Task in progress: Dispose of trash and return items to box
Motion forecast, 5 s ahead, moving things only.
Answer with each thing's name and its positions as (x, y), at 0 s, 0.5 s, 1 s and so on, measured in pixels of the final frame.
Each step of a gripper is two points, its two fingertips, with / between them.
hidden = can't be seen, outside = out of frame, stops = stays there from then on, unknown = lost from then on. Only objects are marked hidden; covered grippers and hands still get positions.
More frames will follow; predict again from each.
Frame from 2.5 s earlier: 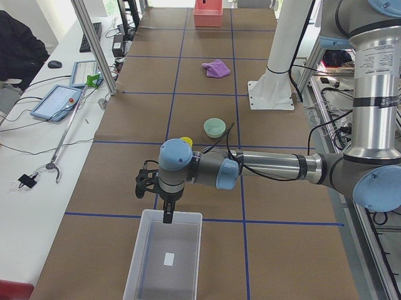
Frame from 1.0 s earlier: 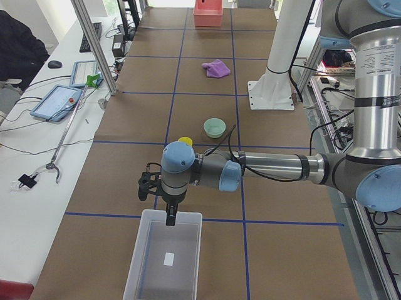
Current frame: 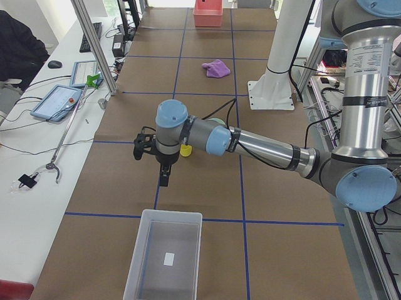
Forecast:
yellow cup: (185, 146) (185, 146) (185, 146) (185, 146) (184, 147) (181, 156) (176, 169) (171, 182) hidden hidden hidden
robot's left gripper: (164, 182)/(167, 162) (176, 156)/(177, 138) (178, 156)/(177, 140) (180, 159)/(179, 144) (185, 158)/(184, 147) (186, 150)/(186, 149) (178, 151)/(178, 150) (165, 185)/(165, 184) (172, 226)/(172, 225) (169, 249)/(169, 248) (171, 256)/(171, 255)

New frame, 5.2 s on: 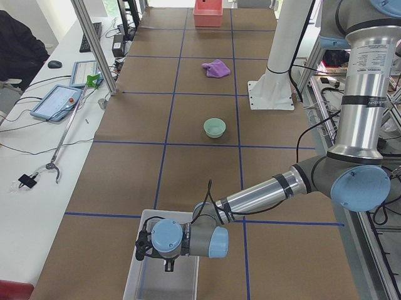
pale green bowl: (214, 127) (214, 127) (214, 127) (214, 127) (214, 127) (214, 127) (214, 127) (214, 127) (214, 126) (212, 121) (202, 127)
robot's left gripper: (172, 255)/(172, 254) (177, 252)/(177, 251) (172, 253)/(174, 236) (156, 230)/(161, 206) (160, 172)/(160, 152) (182, 138)/(179, 122) (204, 133)/(201, 120) (216, 140)/(213, 126) (217, 138)/(215, 129) (217, 132)/(217, 132) (207, 129)/(207, 128)

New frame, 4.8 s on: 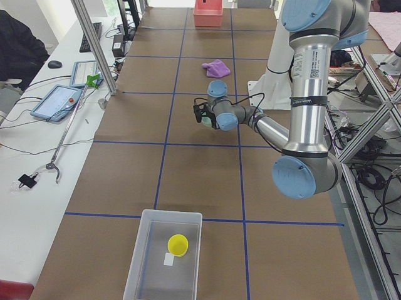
pale green bowl: (211, 118) (190, 138) hidden hidden (152, 238) hidden hidden hidden hidden (159, 279) (159, 279)
robot's left gripper: (214, 128)/(214, 127) (194, 140)/(194, 140) (173, 195)/(173, 194) (164, 243)/(164, 242) (147, 266)/(147, 266) (152, 282)/(152, 281) (157, 289)/(157, 281) (147, 289)/(147, 267) (121, 244)/(123, 217) (143, 181)/(140, 159) (164, 184)/(162, 163)
robot's right gripper: (205, 5)/(207, 1) (205, 5)/(206, 1) (205, 5)/(206, 1) (205, 5)/(206, 1) (205, 5)/(206, 1) (205, 5)/(206, 1) (205, 5)/(206, 1) (205, 5)/(206, 1) (205, 5)/(206, 1) (204, 7)/(204, 3) (205, 15)/(205, 11)

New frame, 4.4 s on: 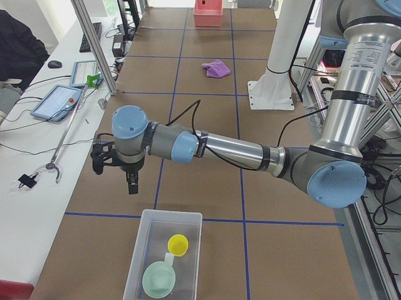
purple cloth: (216, 69) (216, 69) (216, 69) (216, 69) (216, 69) (216, 69) (216, 70) (210, 59) (204, 48) (199, 36) (199, 20)
robot's left gripper: (132, 192)/(131, 169) (162, 182)/(159, 161) (167, 186)/(164, 165) (165, 189)/(163, 168) (164, 189)/(161, 168) (163, 189)/(161, 168) (163, 189)/(161, 168) (163, 189)/(161, 168) (162, 187)/(160, 167) stops
robot's right gripper: (204, 6)/(204, 2) (205, 11)/(205, 7) (207, 28)/(208, 23) (210, 53)/(211, 48) (213, 67)/(214, 61) (214, 71)/(214, 65) (213, 71)/(213, 69) (209, 66)/(209, 65) (203, 45)/(203, 45) (192, 21)/(192, 21) outside

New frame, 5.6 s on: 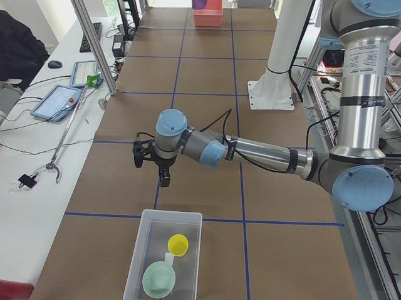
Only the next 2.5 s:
robot's left gripper: (162, 184)/(160, 164) (162, 185)/(160, 164) (162, 185)/(161, 165) (165, 191)/(165, 171) (173, 205)/(173, 183) (174, 210)/(174, 187)
robot's right gripper: outside outside outside outside outside (196, 1)/outside

